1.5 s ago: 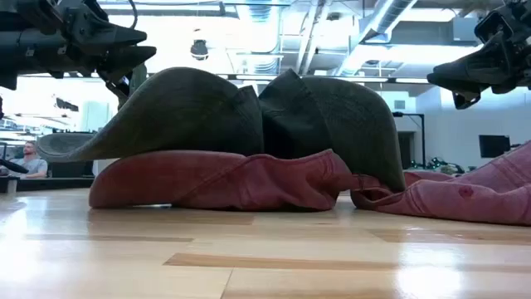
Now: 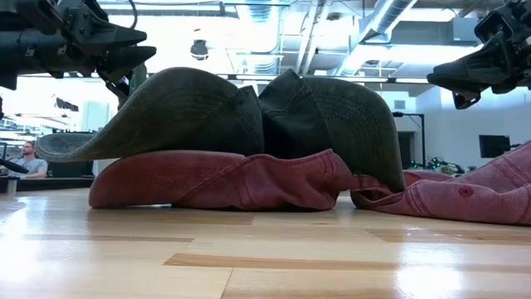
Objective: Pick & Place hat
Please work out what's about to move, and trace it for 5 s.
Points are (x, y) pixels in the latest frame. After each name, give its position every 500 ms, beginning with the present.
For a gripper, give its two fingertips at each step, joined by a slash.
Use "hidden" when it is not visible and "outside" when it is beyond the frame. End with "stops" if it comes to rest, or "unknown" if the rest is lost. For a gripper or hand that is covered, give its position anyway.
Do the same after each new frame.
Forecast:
robot's left gripper: (156, 51)/(148, 39) (156, 51)/(148, 39) (156, 49)/(148, 37) (156, 40)/(148, 27) (156, 28)/(148, 14) (168, 51)/(160, 38) (194, 77)/(189, 64) (200, 70)/(194, 57) (202, 73)/(198, 61) stops
robot's right gripper: (433, 75)/(427, 81) (433, 75)/(427, 81) (431, 68)/(426, 74) (435, 3)/(429, 14) (429, 41)/(423, 48) (432, 78)/(427, 84) (425, 76)/(421, 82) (408, 104)/(406, 107) (414, 112)/(410, 116) (413, 148)/(411, 149) (419, 164)/(415, 164)

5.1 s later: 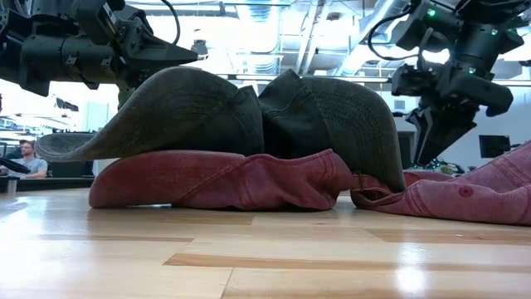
faded maroon baseball cap: (460, 187) (459, 186) (458, 185) (456, 184) (451, 175) (445, 166) (436, 147) (422, 116) (404, 85) (400, 75) (400, 74)
dark grey baseball cap: (329, 129) (328, 128) (327, 128) (326, 128) (325, 131) (323, 135) (319, 133) (311, 125) (299, 117) (295, 117) (295, 121)
dark grey baseball cap: (168, 120) (168, 120) (168, 120) (168, 120) (169, 122) (169, 124) (169, 125) (169, 127) (170, 129) stops
robot's right gripper: (419, 163)/(415, 164) (421, 163)/(413, 164) (433, 192)/(423, 189) (435, 187)/(434, 187) (429, 151)/(429, 151) (424, 123)/(424, 123) (418, 94)/(418, 94) (420, 66)/(420, 66) (416, 44)/(416, 44) (417, 33)/(417, 33) (417, 36)/(417, 36)

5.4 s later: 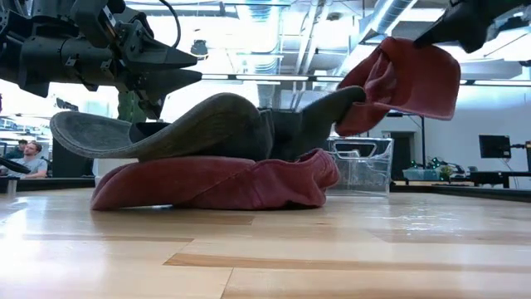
faded maroon baseball cap: (402, 85) (411, 27) (436, 6) (399, 47) (382, 48) (377, 22) (390, 38) (431, 117) (456, 164) stops
dark grey baseball cap: (299, 128) (314, 114) (357, 159) (378, 171) (386, 176) stops
robot's right gripper: (416, 41)/(416, 41) outside outside (412, 4)/(412, 4) outside outside outside outside (366, 53)/(363, 63) (405, 98)/(410, 105) (456, 131)/(462, 135)

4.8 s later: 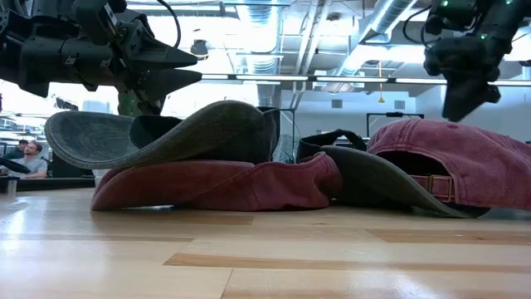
faded maroon baseball cap: (456, 164) (455, 161) (453, 158) (449, 157) (440, 158) (429, 160) (399, 169) (374, 174) (358, 178) (348, 179) (348, 179)
dark grey baseball cap: (384, 178) (384, 178) (384, 178) (383, 178) (382, 179) (381, 179) (368, 178) (355, 177) (346, 176) stops
dark grey baseball cap: (168, 136) (168, 136) (168, 136) (168, 136) (168, 137) (168, 137) (162, 139) (148, 139) (132, 138) (119, 137) (119, 137)
faded maroon baseball cap: (220, 184) (220, 184) (220, 184) (220, 184) (220, 184) (220, 184) (212, 185) (199, 185) (181, 186) (167, 186) (167, 186)
robot's right gripper: (444, 118)/(449, 124) (470, 151)/(477, 154) (480, 167)/(488, 169) (493, 165)/(502, 177) (493, 152)/(496, 173) (490, 163)/(494, 179) (499, 126)/(494, 160) (449, 147)/(450, 172) (472, 154)/(472, 155) (515, 110)/(514, 111) (511, 139)/(497, 142)

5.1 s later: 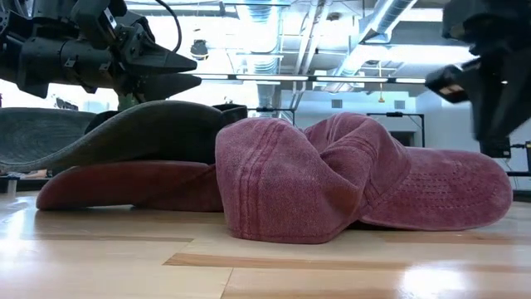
faded maroon baseball cap: (348, 179) (348, 179) (348, 179) (348, 179) (324, 173) (299, 136) (270, 75) (324, 29) (290, 6) hidden hidden
robot's left gripper: (201, 82)/(197, 69) (201, 82)/(197, 69) (201, 82)/(197, 69) (201, 82)/(197, 69) (201, 82)/(197, 69) (201, 82)/(197, 69) (201, 82)/(197, 69) (203, 85)/(200, 73) (217, 64)/(218, 53) (237, 16)/(239, 3) (244, 1)/outside
robot's right gripper: (489, 139)/(477, 140) (460, 133)/(449, 130) (469, 147)/(441, 139) (477, 167)/(433, 150) (439, 125)/(407, 113) (385, 99)/(373, 93) (376, 37)/(376, 37) outside outside outside outside

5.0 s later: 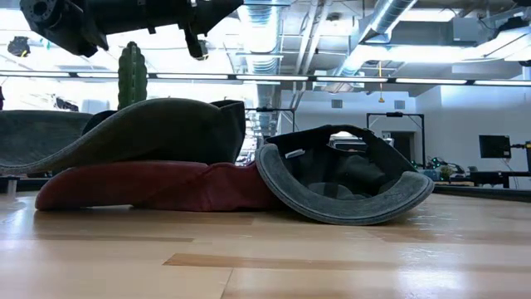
robot's left gripper: (244, 1)/outside (245, 7)/outside outside outside outside outside outside outside outside outside outside
robot's right gripper: outside outside outside outside outside outside outside outside (340, 0)/(340, 0) outside outside

